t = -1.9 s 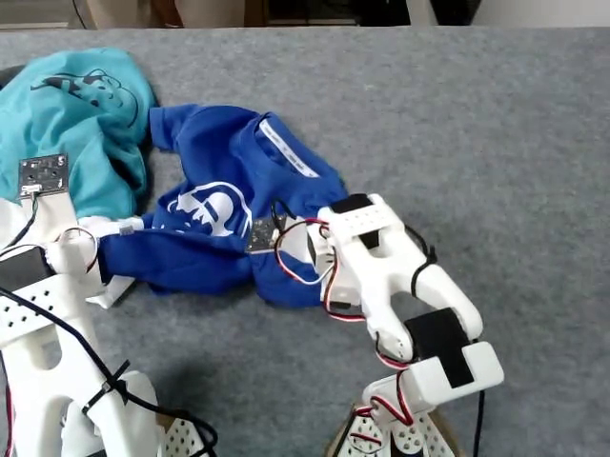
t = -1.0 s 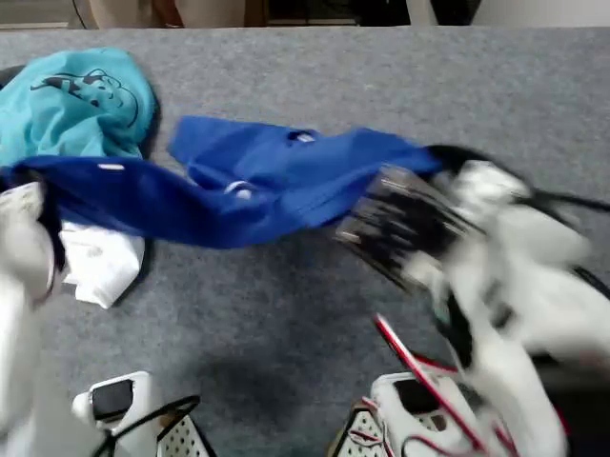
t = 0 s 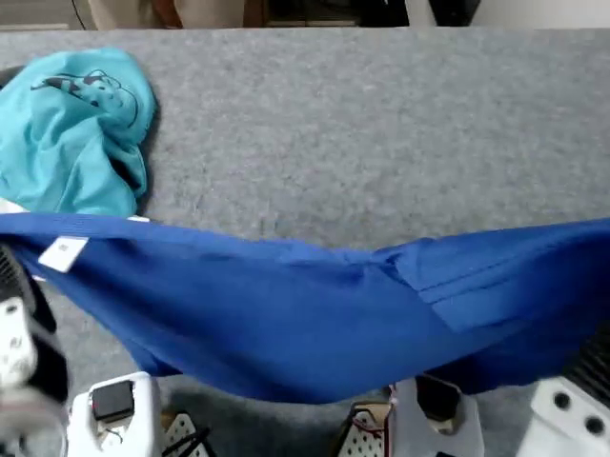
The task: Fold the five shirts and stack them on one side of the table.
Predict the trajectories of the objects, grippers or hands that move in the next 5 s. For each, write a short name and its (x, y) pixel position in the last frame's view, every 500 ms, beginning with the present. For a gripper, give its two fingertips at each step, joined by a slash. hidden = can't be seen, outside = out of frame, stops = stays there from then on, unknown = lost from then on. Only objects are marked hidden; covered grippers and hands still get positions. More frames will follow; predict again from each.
blue T-shirt with white print: (305, 305) (298, 216) (300, 176) (300, 181) (310, 227) (310, 231) (310, 235) (310, 238) stops
left gripper: outside (57, 93)/(64, 90) (96, 98)/(103, 96) (116, 99)/(123, 97) (149, 186)/(155, 186) (149, 216)/(156, 216) (150, 247)/(156, 247) (151, 263)/(157, 264) (152, 276)/(159, 276) (152, 279)/(160, 280) (132, 269)/(148, 272)
right gripper: outside (520, 9)/(528, 4) (461, 15)/(469, 10) (432, 46)/(438, 41) (430, 146)/(436, 140) (419, 220)/(424, 214) (407, 294)/(412, 288) (404, 318)/(408, 312) (402, 330)/(406, 324) (399, 334)/(404, 326) (405, 332)/(414, 318)

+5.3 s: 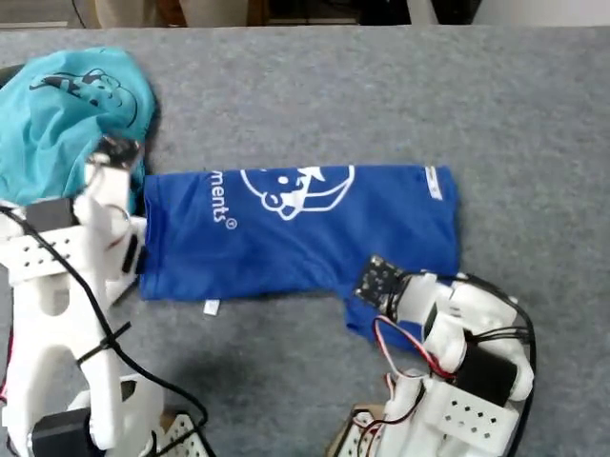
blue T-shirt with white print: (310, 241) (310, 241) (310, 238) (310, 236) (310, 235) (310, 235) (310, 235) (310, 235) (310, 235) (309, 235) (303, 230)
left gripper: (120, 264)/(140, 268) (159, 215)/(181, 213) (161, 201)/(183, 197) (156, 195)/(177, 192) (147, 215)/(168, 212) (136, 251)/(158, 248) (133, 271)/(155, 266) (134, 277)/(156, 272) stops
right gripper: (408, 331)/(419, 314) (412, 267)/(423, 248) (408, 214)/(422, 200) (417, 181)/(433, 173) (426, 194)/(441, 184) (425, 239)/(438, 223) (403, 291)/(413, 267) (372, 335)/(378, 306) (365, 331)/(370, 307) (364, 323)/(368, 311) (372, 290)/(375, 284)

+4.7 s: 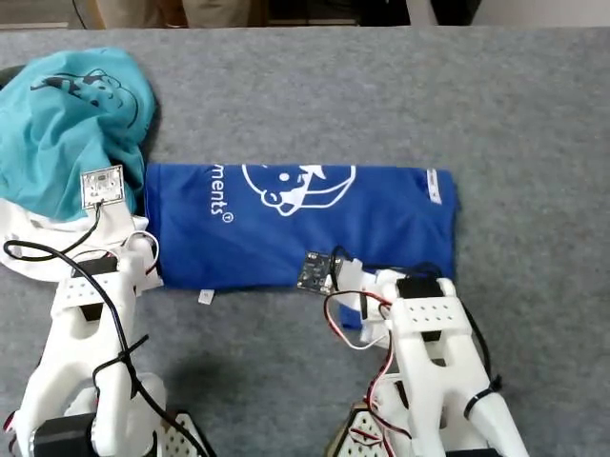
blue T-shirt with white print: (308, 234) (300, 227) (297, 222) stops
left gripper: (134, 277)/(156, 272) (134, 277)/(156, 272) (134, 277)/(156, 272) (134, 277)/(156, 272) (134, 277)/(156, 272) (134, 277)/(156, 272) (134, 277)/(156, 272) (134, 278)/(156, 273) (134, 279)/(156, 274) (134, 280)/(156, 275) (116, 230)/(142, 225)
right gripper: (364, 319)/(366, 312) (377, 271)/(380, 265) (355, 239)/(358, 230) (355, 228)/(360, 213) (375, 239)/(385, 221) (382, 223)/(396, 204) (386, 194)/(401, 178) (385, 176)/(402, 161) (378, 163)/(396, 149) (371, 150)/(391, 136) (419, 203)/(440, 187)

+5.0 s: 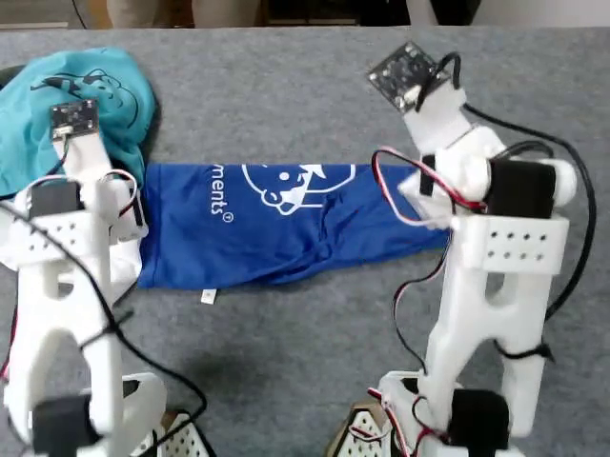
blue T-shirt with white print: (294, 220) (294, 220) (294, 220) (294, 220) (295, 220) (318, 218) (343, 215) (365, 215) (372, 216) stops
left gripper: (116, 230)/(142, 225) (129, 218)/(158, 212) (132, 207)/(160, 202) (144, 209)/(169, 206) (168, 207)/(174, 205) (239, 183)/(246, 183) (319, 176)/(326, 177) (390, 196)/(397, 197) (393, 200)/(403, 201) (346, 178)/(364, 179) (299, 155)/(326, 156)
right gripper: (419, 203)/(440, 187) (410, 246)/(430, 228) (410, 254)/(430, 236) (409, 254)/(429, 236) (426, 248)/(447, 230) (490, 261)/(516, 249) (529, 269)/(556, 260) (529, 269)/(556, 261) (514, 263)/(540, 255) (475, 248)/(497, 239) (436, 233)/(454, 223)

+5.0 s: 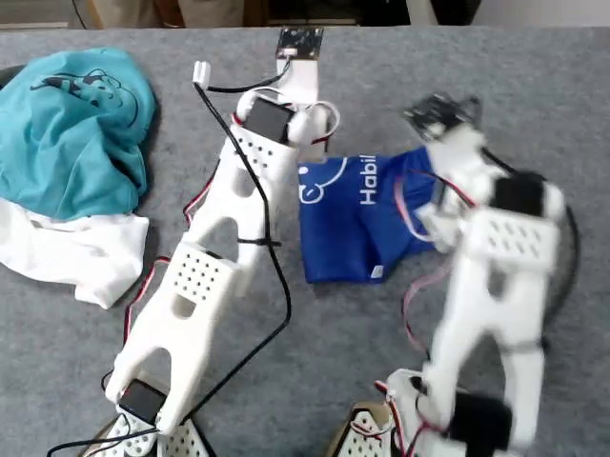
left gripper: (299, 155)/(326, 156) (254, 195)/(279, 194) (208, 235)/(233, 232) (181, 263)/(205, 258) (182, 268)/(206, 265) stops
right gripper: (436, 233)/(454, 223) (409, 224)/(424, 216) (382, 215)/(394, 210) (392, 212)/(402, 209) (396, 207)/(407, 204) (351, 202)/(362, 197) (376, 219)/(387, 216) (426, 229)/(436, 228) (465, 239)/(475, 240) (457, 241)/(468, 242) (450, 243)/(460, 244)

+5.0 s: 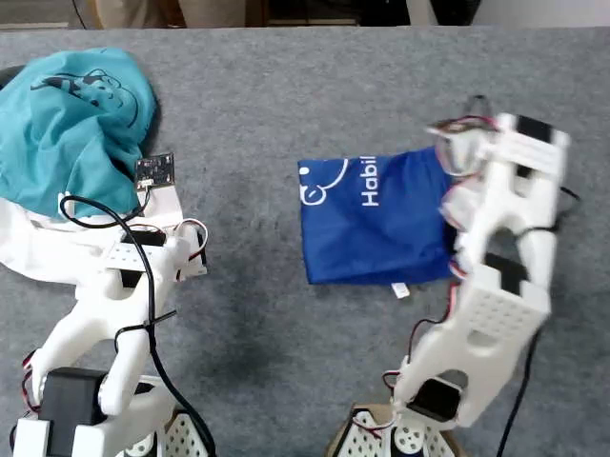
blue T-shirt with white print: (380, 218) (380, 218) (380, 217) (379, 214) (378, 214) (377, 214) (377, 214) (377, 211) (397, 196) (439, 176) (465, 176)
left gripper: (182, 268)/(206, 265) (193, 257)/(217, 254) (248, 210)/(272, 207) (309, 196)/(332, 197) (306, 153)/(331, 154) (249, 123)/(277, 127) (197, 182)/(223, 188) (169, 257)/(196, 261) (157, 308)/(184, 310) (146, 309)/(173, 310) (110, 284)/(138, 283)
right gripper: (450, 243)/(460, 244) (486, 257)/(497, 259) (449, 252)/(461, 254) (451, 253)/(463, 255) (464, 253)/(477, 257) (454, 252)/(469, 265) (424, 231)/(446, 245) (417, 222)/(432, 231) (438, 201)/(446, 204) (483, 167)/(490, 170) (514, 154)/(522, 159)

